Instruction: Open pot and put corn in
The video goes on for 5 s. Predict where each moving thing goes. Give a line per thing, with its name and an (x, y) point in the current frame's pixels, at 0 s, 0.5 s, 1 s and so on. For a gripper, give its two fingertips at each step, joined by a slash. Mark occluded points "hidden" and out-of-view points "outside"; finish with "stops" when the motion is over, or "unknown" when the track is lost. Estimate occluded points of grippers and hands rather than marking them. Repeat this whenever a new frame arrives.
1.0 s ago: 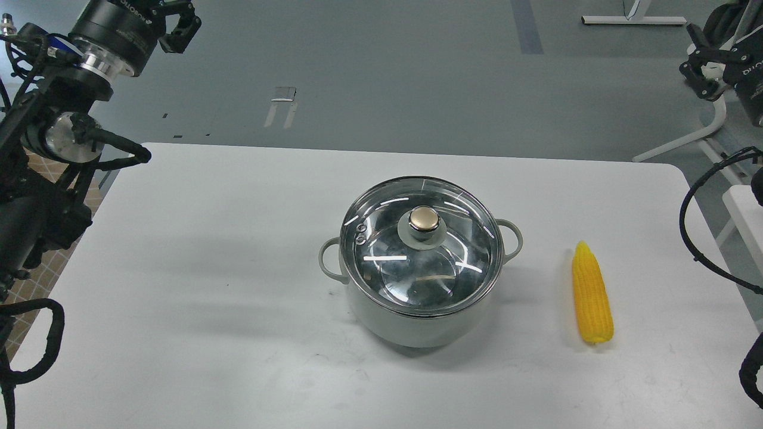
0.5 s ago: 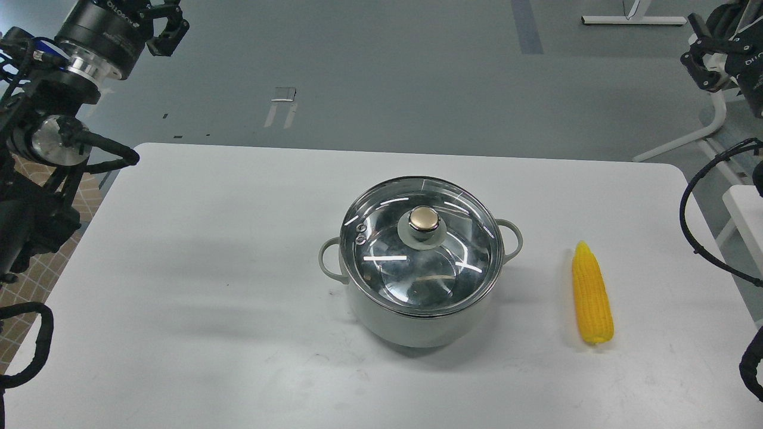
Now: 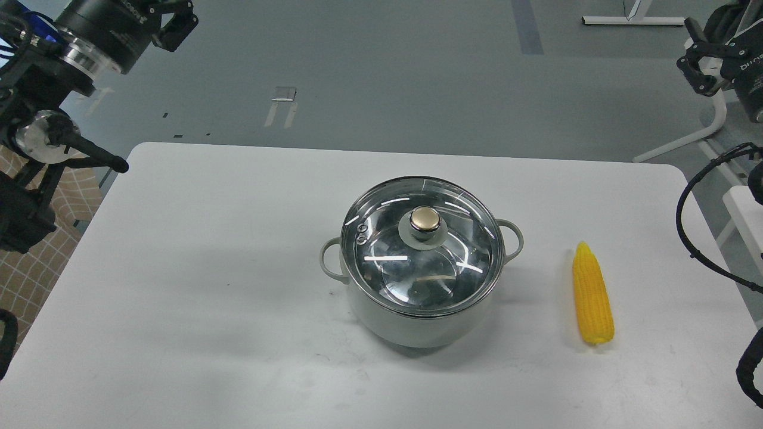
glass pot lid with brass knob: (422, 243) (422, 243) (422, 243) (422, 243) (420, 240) (421, 238) (327, 166) (208, 197) (165, 256) (170, 266) (168, 268)
robot's left gripper: outside (402, 106)/(369, 86) (463, 226)/(440, 186) (450, 236)/(427, 199) (441, 230)/(425, 206) (440, 223)/(432, 211) (367, 140)/(357, 129) (191, 177)/(181, 171) (172, 232)/(160, 228) (179, 246)/(157, 239) (173, 216)/(138, 208)
robot's right gripper: outside/(694, 19) outside/(701, 42) outside/(732, 36) outside/(737, 33) outside/(738, 31) outside/(737, 31) outside/(738, 30) outside/(737, 33) outside/(732, 38) outside/(727, 50) outside/(743, 59)

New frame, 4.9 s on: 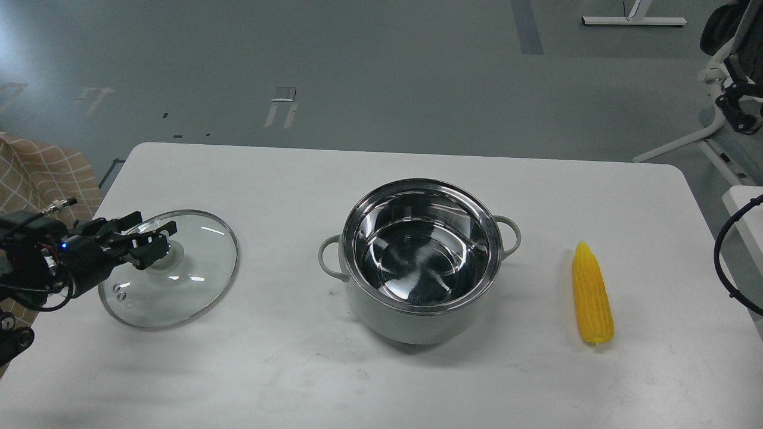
yellow corn cob: (591, 294) (591, 294) (591, 294) (591, 294) (591, 294) (592, 284) (573, 172) (462, 202) (423, 244) (416, 262) (416, 262)
robot's left gripper: (176, 229)/(141, 220) (155, 86)/(121, 93) outside outside outside outside outside outside outside outside outside
robot's right gripper: outside/(732, 58) outside/(741, 84) (705, 114)/(729, 149) (596, 228)/(639, 241) (570, 285)/(606, 291) (577, 287)/(581, 288) (578, 145)/(582, 145) (413, 194)/(420, 194) (396, 214)/(436, 210) (406, 170)/(447, 170) outside

